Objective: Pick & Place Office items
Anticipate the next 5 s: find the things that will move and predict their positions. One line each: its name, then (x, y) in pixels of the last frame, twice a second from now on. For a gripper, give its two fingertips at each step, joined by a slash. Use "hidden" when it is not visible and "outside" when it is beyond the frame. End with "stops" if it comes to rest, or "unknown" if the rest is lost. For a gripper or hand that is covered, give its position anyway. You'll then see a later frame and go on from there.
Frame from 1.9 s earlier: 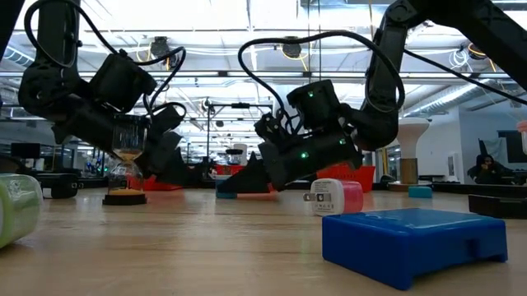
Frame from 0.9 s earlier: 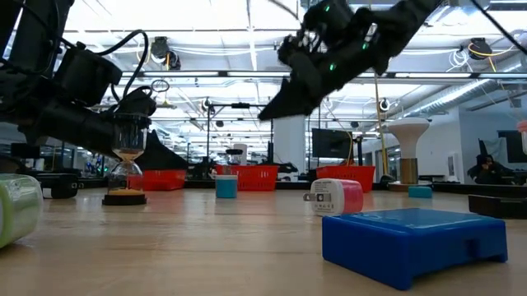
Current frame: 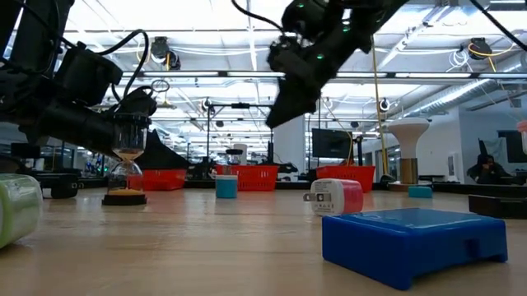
blue cylindrical container with clear lid: (226, 187) (226, 187) (226, 187) (226, 187) (226, 187) (226, 187) (226, 187) (226, 187) (227, 184) (235, 166) (253, 139)
robot's right gripper: (265, 123)/(267, 125) (256, 121)/(260, 125) (250, 123)/(254, 127) (244, 123)/(250, 128) (246, 130)/(253, 135) (243, 141)/(252, 147) (228, 142)/(237, 148) (220, 163)/(231, 168) (219, 181)/(227, 182) (223, 173)/(229, 174) (241, 127)/(247, 131)

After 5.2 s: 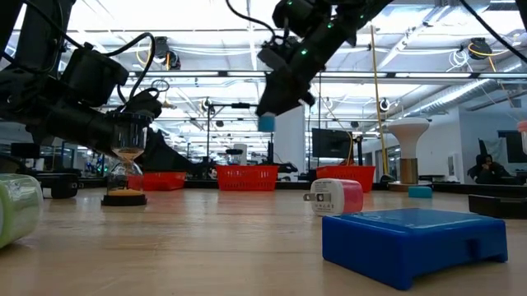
blue cylindrical container with clear lid: (266, 123) (313, 142) (337, 160) hidden hidden hidden hidden hidden hidden hidden hidden
robot's left gripper: (193, 169)/(193, 168) (193, 169)/(193, 169) (193, 169)/(193, 168) (193, 169)/(194, 168) (193, 169)/(194, 168) (202, 162)/(203, 161) (205, 144)/(205, 143) (184, 138)/(184, 138) (168, 138)/(168, 137) (171, 122)/(171, 121) (167, 125)/(168, 124)
robot's right gripper: (259, 114)/(265, 118) (307, 139)/(314, 140) (331, 159)/(339, 160) (328, 172)/(336, 173) (325, 174)/(337, 174) (320, 152)/(331, 152) (329, 137)/(330, 138) (316, 118)/(316, 118) (313, 112)/(313, 112) (310, 103)/(310, 103) (340, 106)/(340, 106)

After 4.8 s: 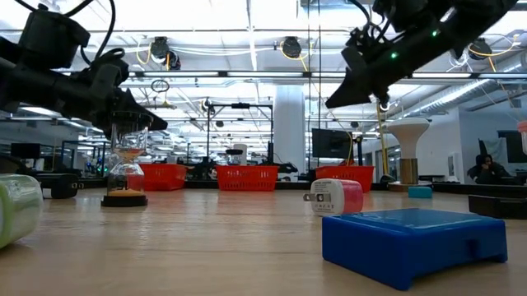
teal rectangular block: (420, 192) (420, 192) (420, 192) (420, 192) (422, 192) (425, 192) (378, 164) (281, 172) (249, 184) (234, 191) (234, 191)
robot's left gripper: (167, 125)/(167, 125) (168, 124)/(168, 123) (168, 123)/(169, 122) (168, 123)/(169, 122) (168, 123)/(169, 122) (168, 123)/(169, 122) (168, 123)/(169, 122) (168, 123)/(168, 123) (167, 126)/(168, 125) (167, 127)/(167, 126) (179, 120)/(179, 119)
robot's right gripper: (327, 103)/(327, 103) (366, 111)/(366, 111) (391, 133)/(401, 133) (396, 164)/(425, 160) (406, 184)/(438, 182) (411, 192)/(435, 192) (359, 162)/(372, 164) (266, 172)/(277, 175) (228, 186)/(237, 185) (234, 149)/(241, 149) (286, 122)/(287, 122)

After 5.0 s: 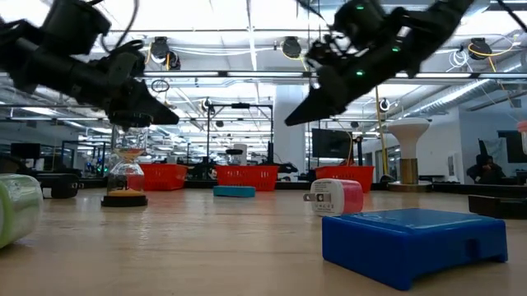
teal rectangular block: (234, 191) (234, 191) (234, 191) (233, 191) (217, 176) (183, 136) (157, 146) (155, 166) hidden hidden hidden
robot's left gripper: (179, 120)/(179, 119) (206, 115)/(207, 114) (234, 159)/(232, 157) (238, 192)/(229, 196) (227, 193)/(224, 194) (190, 129)/(195, 128) (153, 151)/(164, 151) (148, 174)/(160, 175) (141, 176)/(154, 177) (141, 176)/(155, 177) (136, 176)/(152, 178)
robot's right gripper: (286, 122)/(287, 122) (313, 117)/(313, 117) (315, 119)/(315, 119) (315, 120)/(315, 120) (315, 120)/(315, 120) (315, 120)/(315, 120) (315, 120)/(315, 120) (314, 119)/(314, 119) (312, 114)/(312, 114) stops

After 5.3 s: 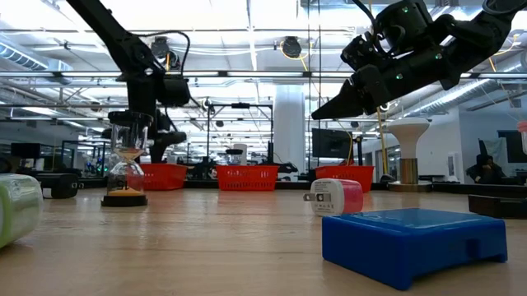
robot's left gripper: (138, 171)/(154, 173) (152, 168)/(153, 168) (152, 170)/(152, 170) (151, 168)/(152, 168) (150, 179)/(150, 179) (153, 179)/(153, 179) (158, 163)/(159, 163) (188, 119)/(188, 119) (168, 107)/(168, 106) stops
robot's right gripper: (313, 115)/(313, 115) (312, 114)/(312, 114) (312, 114)/(312, 114) (312, 114)/(312, 114) (312, 114)/(312, 114) (312, 114)/(312, 114) (312, 114)/(312, 114) (311, 112)/(311, 112) (311, 111)/(311, 111) (311, 111)/(311, 111) (316, 94)/(316, 94)

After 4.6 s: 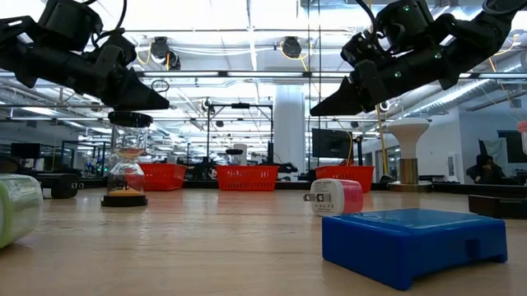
pink hourglass: (525, 160) (525, 160) (525, 160) (525, 160) (525, 160) (463, 157) (385, 154) (306, 151) (284, 156) (276, 162) (270, 168)
robot's left gripper: (169, 105)/(169, 103) (170, 103)/(170, 102) (170, 103)/(170, 101) (171, 99)/(171, 97) (171, 99)/(171, 97) (171, 99)/(171, 97) (171, 99)/(171, 97) (172, 96)/(172, 94) (171, 80)/(171, 79) stops
robot's right gripper: (311, 111)/(311, 111) (323, 98)/(323, 98) (397, 104)/(398, 106) (519, 105)/outside outside outside (406, 117)/(414, 119) (304, 138)/(307, 138) (280, 154)/(281, 153) (273, 154)/(275, 153) (275, 123)/(282, 123)

